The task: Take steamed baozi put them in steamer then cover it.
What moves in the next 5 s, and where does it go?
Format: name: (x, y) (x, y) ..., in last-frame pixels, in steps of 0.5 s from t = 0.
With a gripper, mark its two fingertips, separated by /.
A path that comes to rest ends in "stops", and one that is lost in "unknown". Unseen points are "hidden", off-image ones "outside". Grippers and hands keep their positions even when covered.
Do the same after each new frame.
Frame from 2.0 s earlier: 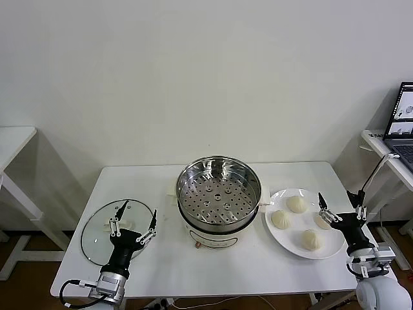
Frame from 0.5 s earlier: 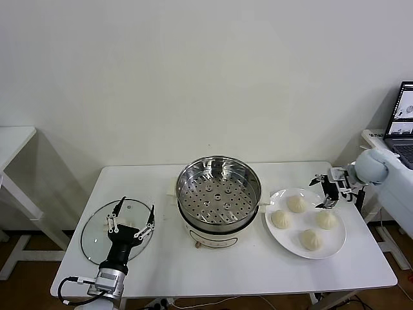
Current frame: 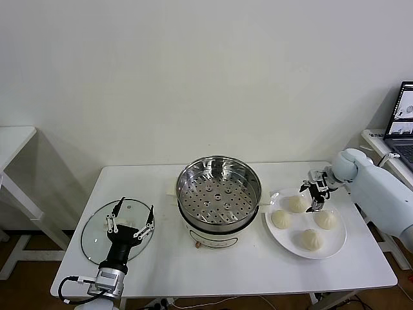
white baozi: (297, 204) (297, 204) (296, 203) (301, 187) (272, 152) (240, 157) (225, 169) (221, 176) stops
robot's left gripper: (122, 199)/(152, 207) (123, 199)/(152, 208) (122, 200)/(152, 208) (123, 198)/(153, 207) (122, 198)/(152, 207) (116, 197)/(147, 206) (114, 197)/(144, 205) (113, 197)/(143, 205) (113, 198)/(143, 207) (117, 199)/(147, 208) (120, 199)/(150, 208)
robot's right gripper: (302, 194)/(308, 214) (297, 195)/(303, 215) (298, 196)/(303, 211) (296, 171)/(302, 186) (258, 148)/(274, 159) (230, 159)/(248, 163) (216, 173)/(233, 176) (215, 177)/(235, 180) (221, 165)/(244, 171) (273, 163)/(291, 183) (294, 195)/(303, 218)

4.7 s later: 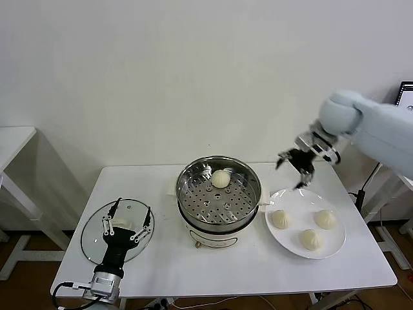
white baozi: (281, 219) (281, 219) (281, 219) (281, 219) (281, 218) (285, 210) (276, 188) (240, 178) (207, 183) (197, 192) (196, 195)
robot's left gripper: (119, 199)/(149, 208) (120, 200)/(150, 209) (121, 200)/(151, 209) (121, 201)/(151, 209) (121, 200)/(151, 209) (121, 198)/(151, 207) (119, 197)/(150, 206) (114, 194)/(146, 203) stops
robot's right gripper: (288, 179)/(302, 201) (294, 201)/(301, 223) (286, 207)/(291, 228) (283, 209)/(287, 230) (284, 211)/(288, 229) (291, 200)/(294, 218) (279, 173)/(284, 193) (236, 168)/(240, 187) (205, 175)/(209, 193) (200, 185)/(203, 202) (201, 179)/(204, 201)

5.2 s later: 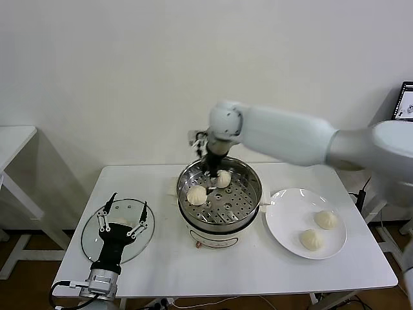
white baozi: (311, 240) (311, 240) (311, 240) (311, 240) (311, 240) (311, 240) (312, 236) (309, 203) (280, 172) (246, 166) (223, 184)
robot's left gripper: (114, 195)/(145, 203) (119, 196)/(150, 205) (121, 197)/(152, 206) (123, 197)/(154, 206) (123, 198)/(153, 207) (123, 197)/(153, 206) (123, 197)/(154, 206) (125, 196)/(156, 206) (124, 195)/(155, 205) (119, 194)/(151, 202) (118, 195)/(149, 203)
robot's right gripper: (216, 169)/(219, 190) (277, 171)/(284, 194) (313, 208)/(324, 232) (319, 223)/(329, 247) (314, 229)/(323, 252) (311, 231)/(319, 251) (313, 228)/(320, 247) (308, 189)/(316, 209) (274, 156)/(289, 174) (235, 160)/(255, 169) (213, 183)/(233, 187)

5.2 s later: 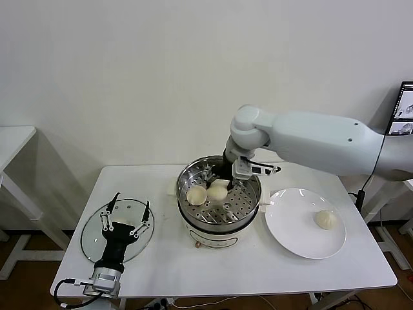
white baozi: (217, 192) (218, 204) (219, 209) (220, 212) stops
robot's left gripper: (117, 194)/(148, 203) (119, 195)/(150, 203) (119, 195)/(149, 204) (117, 195)/(148, 203) (118, 196)/(148, 204) (121, 196)/(151, 205) (124, 199)/(155, 208) stops
robot's right gripper: (210, 190)/(230, 193) (211, 204)/(231, 205) (216, 212)/(237, 212) (213, 213)/(237, 214) (217, 195)/(243, 198) (262, 169)/(286, 186) (310, 188)/(322, 212) (331, 200)/(338, 223) (329, 208)/(335, 230) (326, 211)/(332, 233) (328, 213)/(333, 229)

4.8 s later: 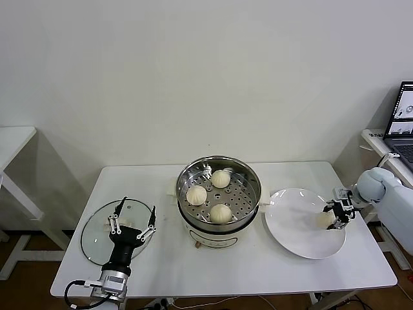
white baozi: (325, 220) (326, 205) (308, 187) (273, 178) (246, 181) (240, 189) (241, 193) stops
robot's left gripper: (124, 199)/(154, 208) (126, 198)/(156, 207) (126, 196)/(156, 206) (121, 194)/(151, 203) (118, 194)/(148, 203) (120, 194)/(149, 203) (119, 195)/(148, 203) (119, 195)/(148, 203) (120, 195)/(149, 204) (120, 196)/(150, 204) (118, 194)/(147, 202)
robot's right gripper: (327, 214)/(332, 231) (330, 205)/(335, 221) (308, 176)/(315, 195) (271, 169)/(278, 188) (244, 174)/(251, 190) (242, 183)/(249, 199) (243, 186)/(250, 202) (241, 185)/(249, 205) (244, 169)/(253, 190) (250, 148)/(252, 172) (274, 120)/(259, 141)

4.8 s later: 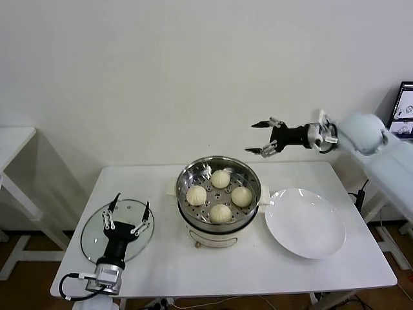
glass lid with white handle: (117, 232) (117, 232) (117, 232) (117, 232) (117, 232) (117, 232) (117, 232) (117, 232) (118, 229) (118, 214) (119, 199)
robot's left gripper: (118, 195)/(148, 203) (117, 194)/(147, 202) (114, 198)/(144, 206) (114, 211)/(134, 223) (109, 222)/(117, 235) (109, 217)/(114, 230) (116, 209)/(119, 223) (117, 204)/(120, 216) (119, 210)/(120, 214) (110, 205)/(111, 207) (92, 178)/(93, 180)
robot's right gripper: (258, 127)/(250, 150) (300, 126)/(276, 141) (319, 173)/(290, 177) (317, 199)/(289, 199) (313, 207)/(286, 206) (315, 209)/(287, 208) (317, 211)/(289, 210) (318, 213)/(290, 211) (318, 213)/(290, 212) (317, 212)/(289, 211) (315, 210)/(288, 209)

